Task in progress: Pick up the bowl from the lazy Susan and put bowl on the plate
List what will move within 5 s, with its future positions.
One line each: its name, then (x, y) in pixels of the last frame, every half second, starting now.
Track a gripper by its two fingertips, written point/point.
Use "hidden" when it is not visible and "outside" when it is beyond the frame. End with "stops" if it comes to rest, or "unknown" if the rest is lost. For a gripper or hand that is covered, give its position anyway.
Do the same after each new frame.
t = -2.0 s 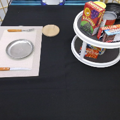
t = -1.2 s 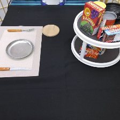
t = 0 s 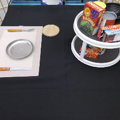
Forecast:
black bowl: (115, 12) (115, 12) (115, 12) (115, 12) (115, 12) (112, 12) (105, 11) (99, 11) stops
red raisins box: (92, 18) (92, 18) (92, 18) (92, 18) (92, 18) (94, 20) (102, 24) (111, 25) stops
green canister with yellow lid: (97, 14) (97, 14) (97, 14) (97, 14) (97, 14) (97, 15) (98, 18) (102, 20) stops
red tin can: (108, 21) (108, 21) (108, 21) (108, 21) (108, 21) (109, 21) (113, 22) (115, 19) stops
yellow and blue can: hidden hidden hidden hidden hidden hidden (83, 37) (81, 40) stops
gripper: (65, 5)/(80, 3) (69, 11)/(83, 7) (71, 15)/(85, 10) (72, 20)/(85, 14) (71, 24)/(83, 18) (70, 26)/(82, 20) (70, 33)/(82, 27) (71, 37)/(84, 31) (68, 27)/(81, 20) (67, 20)/(79, 13) (70, 22)/(82, 16)

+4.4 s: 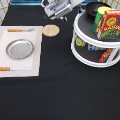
black bowl: (99, 11) (99, 11) (98, 11) (96, 12) (92, 14) (91, 16) (90, 17) stops
red raisins box: (111, 25) (111, 25) (112, 25) (115, 25) (119, 25) (119, 27) (119, 29) stops
green canister with yellow lid: (102, 20) (102, 21) (102, 21) (104, 21) (108, 22) (111, 22) (113, 21) stops
red tin can: (115, 19) (115, 19) (116, 19) (116, 18) (116, 17) (116, 16) stops
yellow and blue can: (81, 40) (81, 40) (81, 41) (81, 43) (83, 46) (85, 49) (88, 50) stops
gripper: (67, 21)/(79, 14) (70, 21)/(82, 15) (69, 25)/(80, 19) (69, 27)/(80, 22) (69, 31)/(81, 27) (71, 35)/(83, 31) (71, 37)/(84, 32) (64, 29)/(80, 22) (62, 13)/(78, 7) (66, 8)/(82, 2) (69, 10)/(84, 7)

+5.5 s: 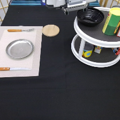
black bowl: (90, 17) (90, 17) (90, 17) (90, 14) (83, 8) (66, 14) (46, 19) (30, 21) (23, 28) (18, 31) (15, 36)
red raisins box: (119, 29) (119, 29) (119, 29) (119, 32) (119, 33) stops
yellow and blue can: (88, 50) (88, 50) (88, 50) (89, 51) (90, 51) stops
gripper: (68, 15)/(83, 12) (68, 18)/(82, 15) (73, 17)/(78, 16) (76, 14)/(77, 14) (70, 3)/(70, 3) (52, 12)/(52, 12) (33, 15)/(33, 15) (19, 15)/(19, 15) (15, 24)/(15, 24) (14, 24)/(14, 24) (16, 29)/(16, 29)

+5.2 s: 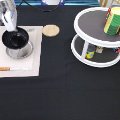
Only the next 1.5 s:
black bowl: (15, 38) (16, 43) (19, 45) (19, 45)
gripper: (17, 31)/(17, 31) (18, 35)/(18, 35) (21, 38)/(21, 38) (20, 36)/(20, 39)

